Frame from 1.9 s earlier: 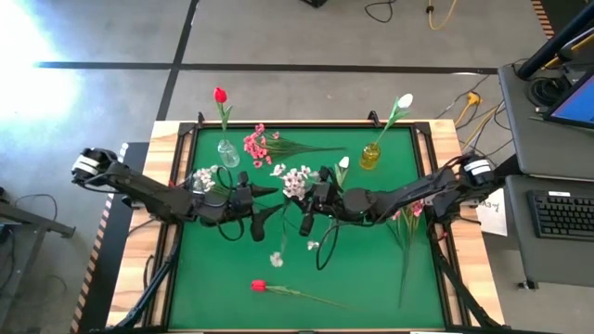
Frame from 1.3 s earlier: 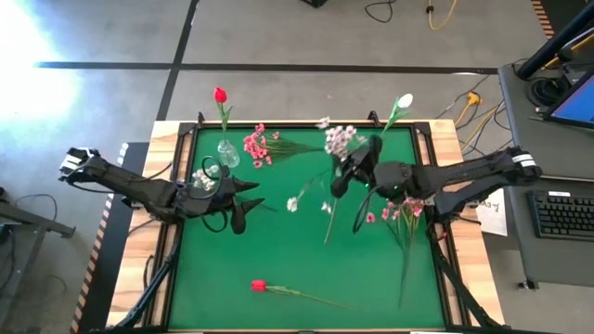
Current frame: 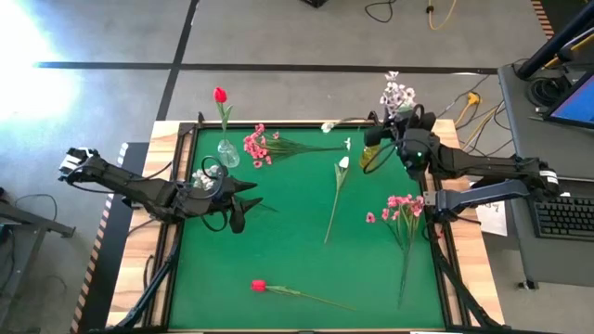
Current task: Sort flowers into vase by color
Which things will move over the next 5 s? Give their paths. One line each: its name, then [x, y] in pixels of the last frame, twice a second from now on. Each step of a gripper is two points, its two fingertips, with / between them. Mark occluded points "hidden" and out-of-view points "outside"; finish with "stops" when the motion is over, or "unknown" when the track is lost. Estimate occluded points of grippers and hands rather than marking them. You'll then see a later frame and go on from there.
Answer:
white blossom bunch: [389, 108] [385, 110] [381, 115] [376, 124] [371, 132] [371, 137] [375, 140] stops
robot's left gripper: [257, 186]/[262, 198] [257, 186]/[262, 198] [257, 186]/[262, 198] [257, 186]/[262, 198] [257, 186]/[262, 199] [257, 193]/[261, 205] [256, 193]/[260, 205] [256, 200]/[260, 211] [253, 207]/[258, 217] [256, 205]/[260, 217] [247, 215]/[251, 227]
robot's right gripper: [387, 105]/[387, 105] [383, 107]/[384, 106] [379, 111]/[387, 109] [375, 123]/[389, 119] [374, 137]/[391, 132] [379, 140]/[395, 135] [385, 132]/[401, 127] [384, 128]/[398, 121] [366, 153]/[377, 141] [357, 209]/[361, 193] [386, 233]/[399, 222]

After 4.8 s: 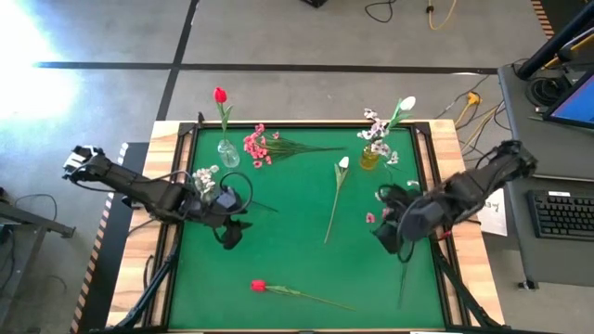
pink blossom bunch: [402, 228] [402, 228] [401, 228] [397, 228] [394, 227] [358, 229] [327, 230] [309, 228] [292, 227] [276, 221] [266, 199]
robot's left gripper: [247, 213]/[251, 225] [247, 214]/[251, 226] [247, 212]/[250, 225] [247, 209]/[251, 221] [247, 206]/[252, 218] [252, 212]/[255, 224] [260, 220]/[261, 233] [278, 221]/[278, 236] [296, 219]/[296, 236] [299, 220]/[299, 230] [299, 224]/[299, 225]
robot's right gripper: [375, 233]/[385, 220] [389, 240]/[406, 231] [395, 256]/[415, 250] [395, 254]/[413, 249] [396, 252]/[399, 251] [387, 262]/[387, 261] [341, 242]/[341, 242] [302, 224]/[302, 224] [292, 230]/[292, 230] [291, 229]/[291, 228] [291, 232]/[291, 224]

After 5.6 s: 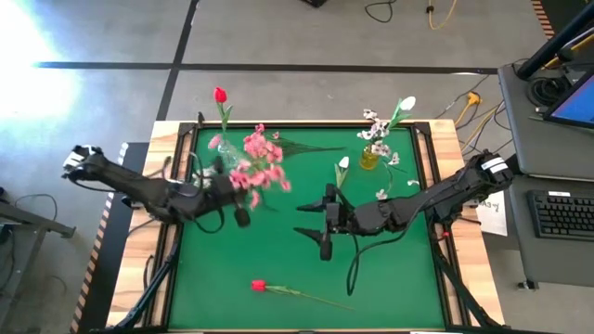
pink blossom bunch: [254, 172] [234, 137] [213, 102] [213, 95] [213, 92] [209, 100] [205, 110] [203, 115] stops
robot's left gripper: [261, 176]/[261, 176] [221, 130]/[221, 130] [213, 107]/[213, 107] [215, 106]/[215, 106] [216, 105]/[216, 105] [213, 109]/[216, 111] [207, 117]/[217, 122] [206, 127]/[221, 136] [198, 141]/[213, 151] [193, 160]/[207, 169] [226, 192]/[232, 208]
robot's right gripper: [294, 228]/[296, 210] [293, 227]/[296, 209] [293, 224]/[295, 207] [292, 220]/[295, 202] [292, 221]/[296, 202] [292, 222]/[296, 203] [292, 223]/[296, 202] [293, 223]/[296, 202] [293, 224]/[297, 203] [301, 226]/[307, 209] [310, 237]/[315, 222]

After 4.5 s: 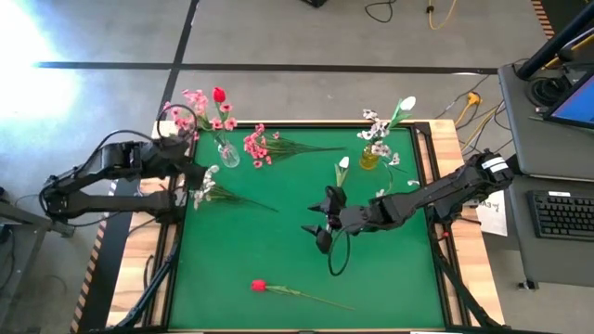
red tulip: [290, 292] [290, 292] [290, 292] [290, 292] [290, 292] [290, 290] [287, 281] [284, 259] [283, 220] [275, 186] [260, 182]
robot's left gripper: [193, 160]/[207, 169] [226, 192]/[232, 208] [232, 220]/[236, 239] [235, 236]/[237, 257] [236, 235]/[240, 257] [237, 233]/[243, 253] [238, 234]/[243, 255] [241, 235]/[246, 257] [250, 220]/[256, 240] [253, 204]/[255, 219] [249, 198]/[251, 213]
robot's right gripper: [301, 226]/[307, 209] [310, 237]/[315, 222] [307, 262]/[307, 244] [297, 282]/[296, 265] [287, 300]/[287, 284] [293, 293]/[292, 281] [292, 286]/[292, 285] [280, 259]/[280, 259] [278, 221]/[278, 221] [270, 182]/[270, 182] [255, 183]/[255, 183]

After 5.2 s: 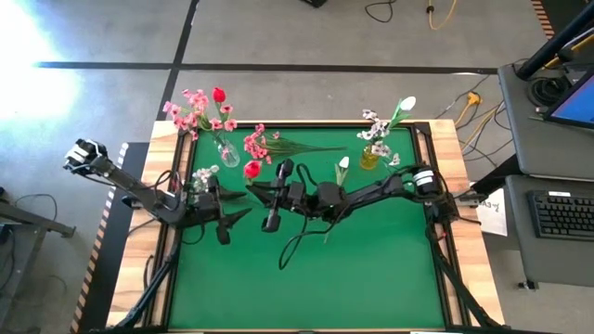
pink blossom bunch: [202, 117] [202, 117] [202, 117] [202, 117] [200, 119] [188, 117] [190, 110] stops
red tulip: [252, 183] [248, 182] [243, 181] [248, 181] [251, 163] [260, 119] [249, 118] [231, 125] [229, 131] [231, 128] [232, 124]
robot's left gripper: [248, 195]/[252, 209] [250, 196]/[251, 200] [250, 198]/[250, 198] [249, 196]/[249, 196] [242, 194]/[245, 201] [228, 182]/[231, 193] [226, 177]/[228, 189] stops
robot's right gripper: [248, 185]/[249, 184] [248, 182]/[248, 181] [241, 189]/[243, 183] [243, 190]/[244, 184] [243, 169]/[243, 169] [251, 127]/[251, 127] [241, 121]/[241, 121] [226, 125]/[226, 125] [225, 129]/[226, 127] [224, 134]/[229, 126] [224, 128]/[229, 121]

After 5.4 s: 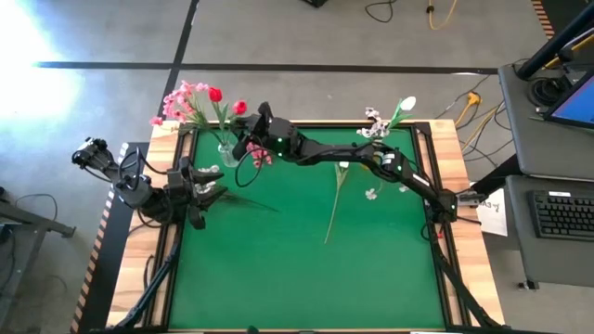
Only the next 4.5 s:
red tulip: [233, 122] [235, 124] [236, 132] [226, 136] stops
robot's left gripper: [224, 176]/[227, 188] [223, 173]/[227, 185] [214, 160]/[221, 169] [214, 160]/[221, 170] [226, 174]/[232, 185] [232, 184]/[236, 196] [236, 188]/[240, 200] stops
robot's right gripper: [226, 122]/[229, 118] [227, 121]/[228, 119] [226, 133]/[232, 122] [232, 142]/[241, 123] [245, 168]/[251, 149] [242, 204]/[245, 183] [240, 208]/[244, 188] [246, 209]/[249, 193] [250, 204]/[251, 201] [258, 199]/[258, 198]

